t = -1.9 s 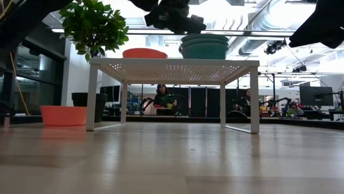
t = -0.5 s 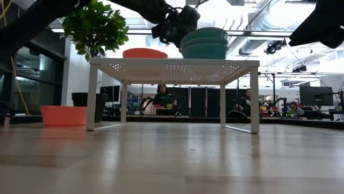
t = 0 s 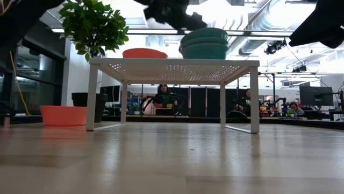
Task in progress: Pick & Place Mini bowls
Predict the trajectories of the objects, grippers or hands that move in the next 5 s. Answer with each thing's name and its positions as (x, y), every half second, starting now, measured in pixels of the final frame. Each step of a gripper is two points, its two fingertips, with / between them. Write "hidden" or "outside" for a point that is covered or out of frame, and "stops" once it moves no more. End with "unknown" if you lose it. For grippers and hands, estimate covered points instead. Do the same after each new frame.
robot's left gripper: (208, 19)/(202, 18) outside outside outside (85, 30)/(78, 26) (71, 68)/(64, 67) (67, 89)/(61, 90) (65, 101)/(60, 102) (62, 106)/(57, 107) (60, 110)/(55, 111) (59, 110)/(55, 110)
robot's right gripper: (289, 40)/(289, 44) (289, 38)/(288, 42) (283, 28)/(283, 31) (285, 28)/(285, 31) (283, 41)/(284, 44) (283, 49)/(284, 52) stops

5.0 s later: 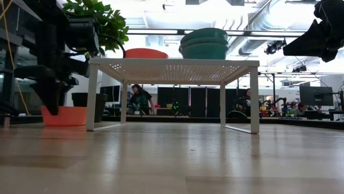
orange bowl: (65, 116) (66, 108) (66, 100) (67, 93) (75, 64) (94, 42) (124, 26) (136, 36) (148, 45) (150, 54) (150, 54)
robot's left gripper: (59, 110)/(55, 110) (57, 102)/(57, 102) (56, 100)/(56, 100) (58, 77)/(58, 77) (60, 45)/(60, 45) (82, 23)/(82, 23) (118, 8)/(118, 8) (139, 25)/(139, 25) (137, 35)/(137, 35) (140, 40)/(140, 40) (141, 40)/(138, 39)

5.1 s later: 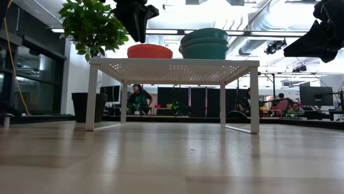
robot's left gripper: (142, 37)/(138, 36) (135, 19)/(131, 18) (121, 3)/(115, 2) (106, 12)/(100, 12) (100, 20)/(93, 19) (99, 24)/(92, 23) (88, 49)/(80, 48) (37, 60)/(24, 57) (6, 63)/outside outside outside
robot's right gripper: (284, 51)/(284, 54) (284, 51)/(284, 54) (283, 50)/(284, 53) (281, 36)/(280, 39) (270, 27)/(268, 31) (266, 45)/(263, 48) (264, 66)/(262, 68) stops

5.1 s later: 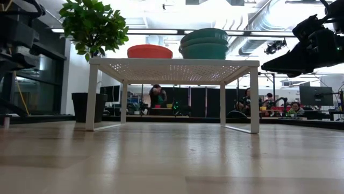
orange bowl: hidden hidden hidden hidden hidden (23, 13) (109, 9) (140, 21) (150, 33) (148, 36) (149, 39)
robot's left gripper: outside outside outside outside outside (44, 16)/(44, 16) (114, 7)/(114, 7) (146, 19)/(146, 19) (150, 33)/(150, 33) (151, 36)/(151, 36) (152, 44)/(152, 44)

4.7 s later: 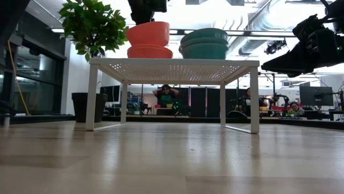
orange bowl: (148, 35) (149, 41) (150, 48) (150, 52) stops
robot's left gripper: (151, 36)/(151, 36) (151, 46)/(151, 46) (152, 50)/(152, 50) (152, 52)/(152, 51) (152, 47)/(149, 41) (153, 30)/(153, 29) (163, 27)/(163, 27) (164, 24)/(164, 24) (163, 40)/(163, 40) (160, 46)/(160, 46) (158, 51)/(158, 51)

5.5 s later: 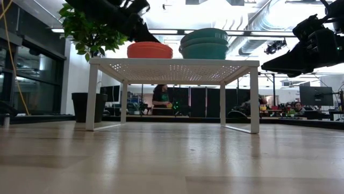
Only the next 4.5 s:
robot's left gripper: (163, 42)/(163, 42) (157, 8)/(157, 8) (114, 14)/(114, 14) (92, 18)/(92, 18) (82, 25)/(82, 25) (84, 42)/(84, 42) stops

